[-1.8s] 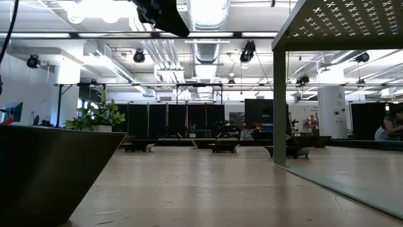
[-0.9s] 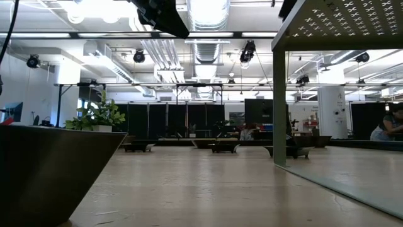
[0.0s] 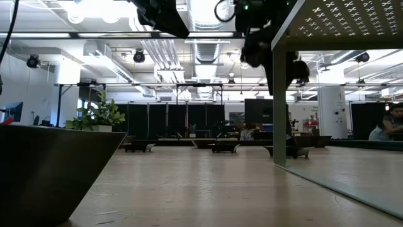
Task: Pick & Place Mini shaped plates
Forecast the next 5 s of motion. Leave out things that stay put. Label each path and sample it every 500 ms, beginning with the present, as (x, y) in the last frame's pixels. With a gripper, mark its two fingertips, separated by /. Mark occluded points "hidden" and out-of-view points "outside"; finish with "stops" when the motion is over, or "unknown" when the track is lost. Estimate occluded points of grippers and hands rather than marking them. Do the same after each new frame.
robot's right gripper: (267, 108)/(272, 110) (278, 137)/(281, 137) (283, 154)/(286, 155) (283, 158)/(286, 160) (277, 155)/(280, 157) (275, 153)/(278, 154) (270, 141)/(276, 144) (280, 156)/(286, 158) (276, 152)/(281, 154) (271, 154)/(275, 156) (276, 160)/(277, 161)

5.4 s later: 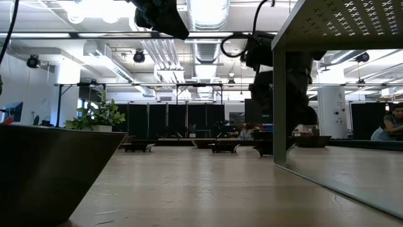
small black square footed plate: (275, 148) (269, 122) (271, 71) (283, 22) hidden hidden hidden hidden hidden hidden hidden
robot's right gripper: (270, 152)/(270, 152) (264, 126)/(264, 126) (266, 83)/(267, 83) (283, 33)/(283, 33) (295, 3)/(295, 3) (315, 17)/(315, 17) (330, 19)/(330, 19) (331, 22)/(331, 22) (337, 7)/(333, 22) outside (278, 3)/(278, 9)

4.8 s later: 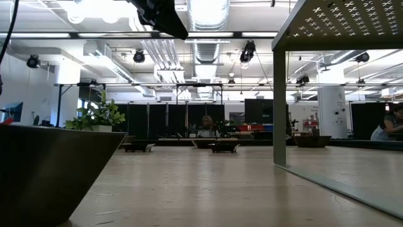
small dark bowl-shaped plate: (312, 141) (312, 141) (312, 141) (312, 141) (312, 141) (312, 141) (314, 139) (317, 135) (318, 127) (318, 95) (316, 50)
robot's right gripper: outside (294, 49)/(297, 52) (303, 91)/(307, 92) (295, 113)/(299, 114) (299, 128)/(303, 129) (299, 136)/(302, 137) (301, 148)/(305, 149) (304, 150)/(304, 150) (310, 141)/(310, 141) (316, 109)/(316, 109) (327, 56)/(327, 56)

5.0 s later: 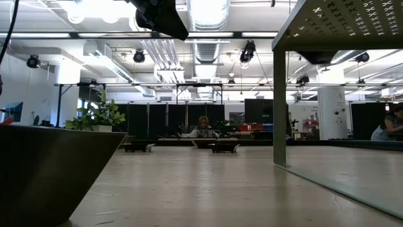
robot's left gripper: (183, 37)/(185, 35) (183, 37)/(185, 35) (183, 37)/(185, 35) (182, 37)/(185, 36) (182, 37)/(185, 36) (183, 37)/(185, 36) (182, 37)/(184, 36) (182, 37)/(184, 36) (182, 37)/(184, 36) (179, 41)/(180, 40) (169, 51)/(172, 49)
robot's right gripper: (327, 56)/(327, 56) (367, 14)/(367, 14) outside outside outside outside outside outside outside outside outside

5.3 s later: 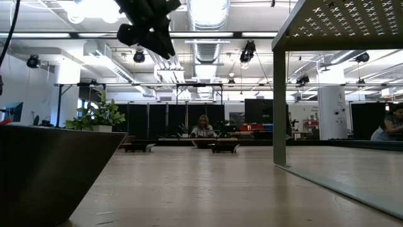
small dark bowl-shaped plate: (205, 144) (205, 144) (205, 144) (205, 144) (206, 144) (207, 144) (208, 143) (209, 143) (209, 139) (211, 124) (213, 108)
robot's left gripper: (167, 57)/(172, 54) (184, 97)/(189, 94) (188, 126)/(193, 123) (187, 132)/(192, 129) (190, 138)/(196, 136) (192, 138)/(197, 135) (192, 140)/(195, 138) (193, 138)/(193, 138) (195, 137)/(195, 137) (198, 132)/(198, 132) (199, 110)/(199, 110)

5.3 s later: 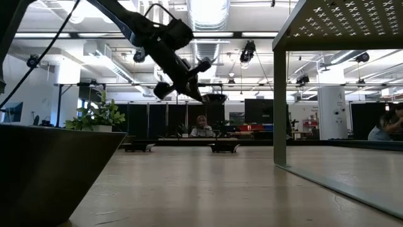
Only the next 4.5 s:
small dark bowl-shaped plate: (214, 99) (212, 74) (217, 54) (223, 40) (228, 29) (234, 19) (235, 15) (237, 10) (240, 5) (241, 4)
robot's left gripper: (199, 96)/(199, 96) (198, 71)/(198, 71) (203, 52)/(203, 52) (210, 34)/(210, 34) (217, 16)/(217, 16) (220, 13)/(220, 13) (220, 14)/(220, 14) (224, 4)/(224, 4) (225, 0)/(225, 0) (225, 1)/outside
robot's right gripper: outside outside outside outside (276, 1)/(276, 1) (265, 9)/(265, 9) (260, 10)/(264, 10) (252, 6)/(254, 7) stops

